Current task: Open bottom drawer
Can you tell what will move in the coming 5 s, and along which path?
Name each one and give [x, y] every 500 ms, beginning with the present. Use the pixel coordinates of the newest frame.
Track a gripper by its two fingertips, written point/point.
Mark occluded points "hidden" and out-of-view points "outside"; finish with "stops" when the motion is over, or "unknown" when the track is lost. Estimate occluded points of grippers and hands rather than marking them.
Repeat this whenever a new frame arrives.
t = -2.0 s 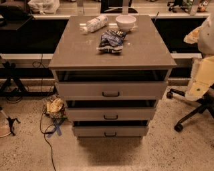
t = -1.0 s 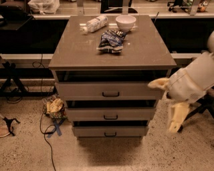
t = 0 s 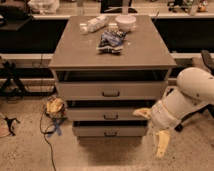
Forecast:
robot gripper with yellow fingers: [133, 113]/[159, 157] [130, 119]/[150, 158] [128, 121]/[143, 157] [128, 124]/[143, 158] [127, 126]/[140, 157] [127, 129]/[139, 159] [126, 130]/[138, 160] [125, 129]/[134, 158] [124, 129]/[133, 158] [125, 128]/[131, 156] [125, 126]/[130, 154]

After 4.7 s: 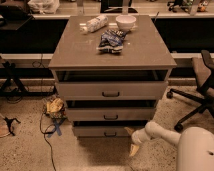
robot gripper with yellow fingers: [125, 128]/[131, 156] [125, 125]/[130, 152] [125, 123]/[129, 149] [125, 121]/[128, 146] [124, 122]/[126, 142] [123, 125]/[124, 138] [123, 127]/[124, 136] [123, 127]/[124, 137] [123, 126]/[125, 141] [123, 126]/[125, 144] [123, 124]/[126, 147]

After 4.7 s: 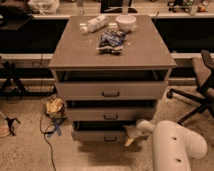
gray drawer with black handle: [110, 132] [110, 132] [110, 132] [110, 132] [110, 133] [110, 134] [111, 135] [111, 136] stops
robot gripper with yellow fingers: [123, 126]/[125, 146] [123, 123]/[126, 148] [125, 124]/[127, 148] [127, 127]/[127, 147] [127, 130]/[127, 146] [127, 133]/[127, 144] [128, 135]/[127, 144] [128, 137]/[128, 146] [129, 137]/[128, 149] [129, 136]/[128, 150] [130, 132]/[129, 157]

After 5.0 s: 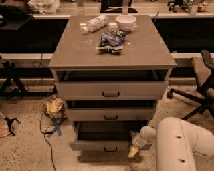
gray drawer with black handle: [110, 137] [110, 137] [111, 138] [111, 140] [111, 142] [111, 143] [111, 145] [111, 146] [111, 147] [111, 149] [111, 149]
robot gripper with yellow fingers: [130, 132]/[129, 157] [130, 133]/[130, 160] [130, 136]/[130, 160] [130, 142]/[129, 158] [130, 148]/[130, 158] [131, 150]/[131, 160] [131, 153]/[131, 164] [132, 156]/[132, 166] [132, 157]/[132, 168] [133, 160]/[133, 170] [133, 161]/[133, 170]

